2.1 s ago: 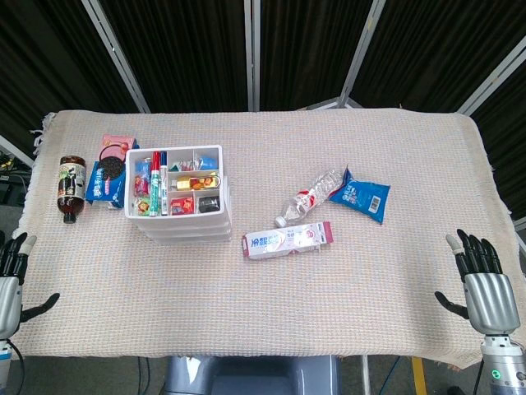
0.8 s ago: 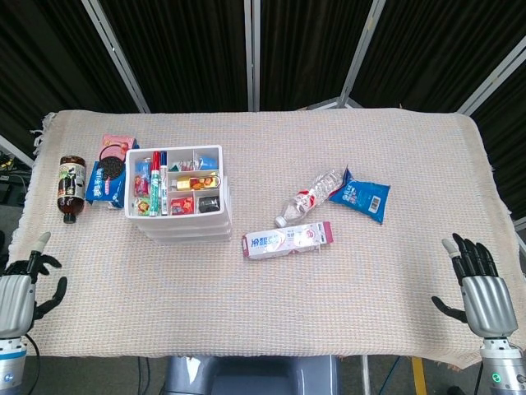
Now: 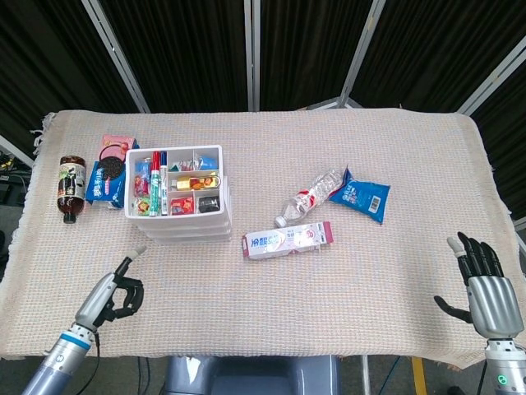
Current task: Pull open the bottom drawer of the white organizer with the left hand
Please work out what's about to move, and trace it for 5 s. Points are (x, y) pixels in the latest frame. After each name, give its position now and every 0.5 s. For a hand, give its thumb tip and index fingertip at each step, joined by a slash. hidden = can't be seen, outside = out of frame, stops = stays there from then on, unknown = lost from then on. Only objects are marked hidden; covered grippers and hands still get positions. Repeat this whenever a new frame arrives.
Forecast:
left robot hand: (138, 286)/(145, 248) (173, 279)/(179, 244) (187, 272)/(187, 239) (191, 268)/(191, 235) (196, 265)/(196, 234) (199, 266)/(198, 235) (196, 271)/(197, 242) (186, 280)/(188, 251) (167, 285)/(177, 255) (147, 276)/(157, 244) (148, 265)/(158, 235)
right robot hand: (436, 297)/(449, 239) (436, 298)/(451, 239) (437, 300)/(453, 239) (435, 300)/(450, 240) (433, 301)/(447, 241) (432, 301)/(446, 241) (431, 302)/(444, 242) (429, 303)/(442, 243) (428, 305)/(439, 245) stops

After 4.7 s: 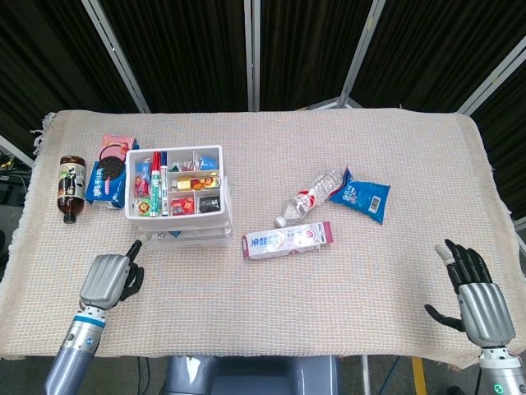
clear plastic drawer: (187, 225) (187, 225) (186, 235) (186, 245) (185, 252) stops
small white round piece: hidden hidden (193, 242) (194, 253) (193, 260) (193, 262) (193, 262) (193, 262) (193, 262) hidden hidden
left robot hand: (141, 268)/(150, 235) (153, 263)/(164, 235) (155, 265)/(164, 255) (156, 276)/(165, 269) (153, 284)/(163, 276) (149, 283)/(156, 265) (153, 274)/(164, 248) (172, 264)/(190, 246) (188, 262)/(201, 254) (192, 263)/(204, 256) (193, 265)/(203, 259)

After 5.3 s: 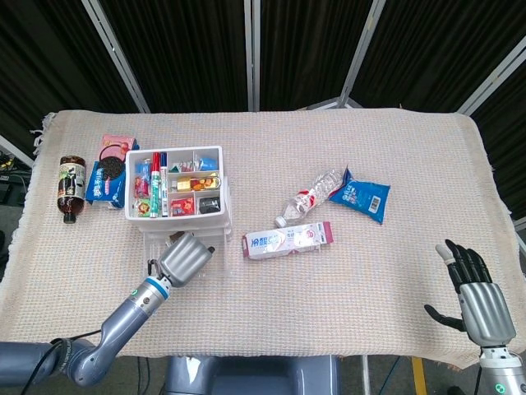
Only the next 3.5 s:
left robot hand: (192, 265)/(201, 260) (191, 263)/(196, 259) (183, 260)/(189, 256) (156, 260)/(164, 255) (115, 264)/(122, 259) (117, 269)/(124, 263) (124, 274)/(130, 264) (117, 272)/(129, 242)

